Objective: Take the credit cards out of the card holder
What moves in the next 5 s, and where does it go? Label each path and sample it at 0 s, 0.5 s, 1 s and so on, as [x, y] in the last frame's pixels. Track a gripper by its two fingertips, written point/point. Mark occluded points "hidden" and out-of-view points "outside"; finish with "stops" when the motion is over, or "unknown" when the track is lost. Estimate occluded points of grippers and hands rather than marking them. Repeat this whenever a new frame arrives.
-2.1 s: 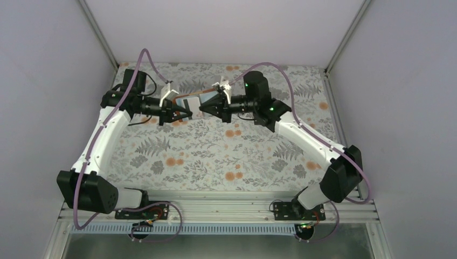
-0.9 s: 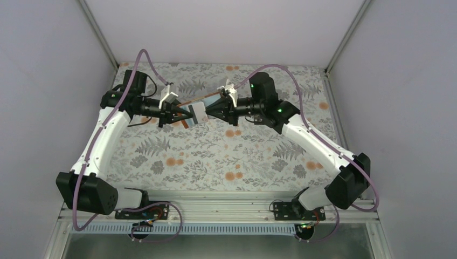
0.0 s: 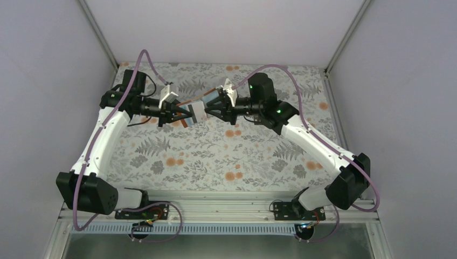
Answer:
robot's right gripper: [205, 111]/[207, 106] [203, 110]/[205, 105] [200, 111]/[202, 107] [201, 116]/[201, 115] [203, 117]/[203, 116] [206, 117]/[206, 116] [208, 117]/[208, 115] [211, 116]/[212, 110] [209, 115]/[210, 113] [204, 117]/[205, 115] [207, 117]/[207, 116]

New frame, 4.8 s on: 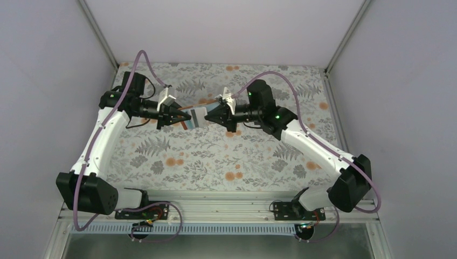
brown card holder with blue sleeves: [203, 115] [205, 115] [207, 115] [208, 114] [208, 113] [208, 113] [208, 113] [206, 108] [197, 98] [191, 94] [191, 94]
pale card with black stripe: [199, 117] [201, 118] [203, 118] [204, 117] [205, 116] [205, 116] [211, 114] [228, 103] [243, 85] hidden hidden
robot's left gripper: [191, 115]/[191, 117] [193, 114]/[192, 116] [194, 114]/[194, 117] [193, 113]/[193, 117] [193, 112]/[193, 118] [194, 114]/[194, 116] [195, 115]/[194, 117] [193, 112]/[193, 113] [180, 99]/[181, 100] [176, 96]/[176, 97] [176, 96]/[176, 97]
robot's right gripper: [205, 118]/[205, 117] [209, 117]/[209, 116] [211, 117]/[211, 116] [214, 116]/[214, 115] [213, 115]/[213, 114] [212, 115]/[212, 113] [216, 114]/[216, 113] [234, 104]/[234, 103] [249, 84]/[250, 83] [233, 109]/[233, 108] [235, 115]/[235, 115]

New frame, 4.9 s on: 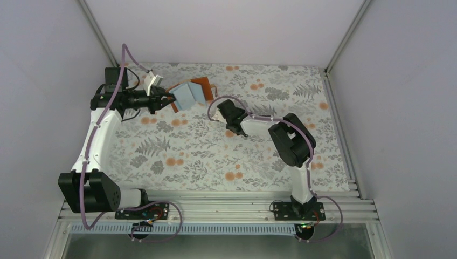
robot's right gripper: [235, 115]/[235, 115] [234, 119]/[234, 118] [232, 123]/[234, 116] [230, 108]/[235, 101] [208, 100]/[215, 88] [179, 104]/[191, 95] [184, 99]/[195, 91] [201, 90]/[204, 88] [213, 83]/[220, 79] [216, 90]/[224, 86] [180, 102]/[190, 92]

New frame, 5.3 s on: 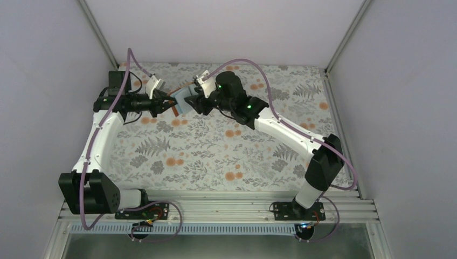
brown card holder with blue sleeves: [188, 98] [189, 99] [190, 100] [192, 101] [195, 99] [195, 98] [195, 98] [184, 94] [198, 93] [208, 101] [207, 108]
pale pink patterned card: [185, 102] [186, 103] [188, 105] [188, 105] [190, 103] [189, 103] [188, 102] hidden hidden [201, 104] [203, 112]
robot's left gripper: [177, 99]/[178, 100] [178, 100]/[179, 101] [178, 102]/[178, 103] [179, 102]/[181, 107] [188, 105]/[189, 112] [186, 100]/[189, 112] [187, 102]/[187, 103] [170, 96]/[172, 98] [188, 98]/[190, 100] [200, 105]/[201, 107] [201, 113]/[202, 115]
robot's right gripper: [185, 99]/[195, 89] [185, 100]/[194, 88] [185, 98]/[191, 91] [193, 94]/[194, 94] [194, 93]/[195, 92] [195, 92]/[195, 92] [194, 94]/[195, 93] [214, 91]/[220, 88] [195, 100]/[196, 97] [208, 103]/[211, 102] [209, 112]/[210, 111]

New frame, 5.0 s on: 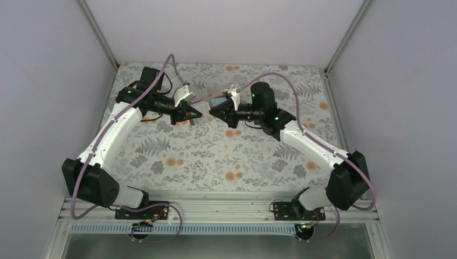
robot's right gripper: [209, 112]/[210, 111] [214, 112]/[214, 111] [216, 112]/[217, 111] [218, 113]/[218, 112] [221, 112]/[221, 110] [219, 112]/[220, 109] [217, 113]/[218, 110] [216, 116]/[217, 111] [215, 119]/[216, 111] [215, 114]/[216, 111] [215, 113]/[217, 107]

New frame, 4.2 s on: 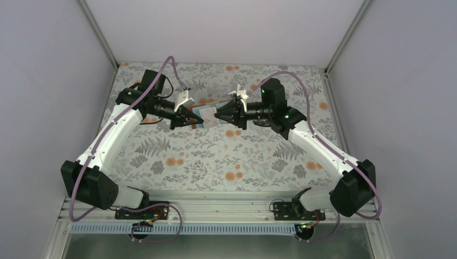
brown card holder with blue sleeves: [213, 114] [213, 113] [213, 111] [213, 110] [212, 113] [212, 116] [213, 116] [211, 106] [196, 96] [188, 91] [188, 91]
pale pink patterned card: [209, 117] [209, 117] [209, 116] [208, 115] [208, 116] [208, 117] [212, 117] [228, 107] hidden hidden hidden
robot's left gripper: [203, 119]/[203, 121] [202, 118]/[202, 121] [202, 118]/[202, 120] [202, 118]/[202, 120] [201, 119]/[201, 121] [202, 119]/[202, 123] [202, 119]/[202, 121] [200, 112]/[201, 114] [182, 99]/[183, 101] [176, 96]/[178, 97] [176, 96]/[178, 97]
robot's right gripper: [215, 116]/[215, 113] [215, 114]/[217, 108] [217, 111]/[218, 108] [216, 111]/[219, 106] [211, 114]/[212, 112] [214, 115]/[215, 114] [218, 114]/[218, 113] [233, 104]/[234, 103] [250, 90]/[251, 89] [237, 105]/[238, 104] [235, 123]/[235, 123]

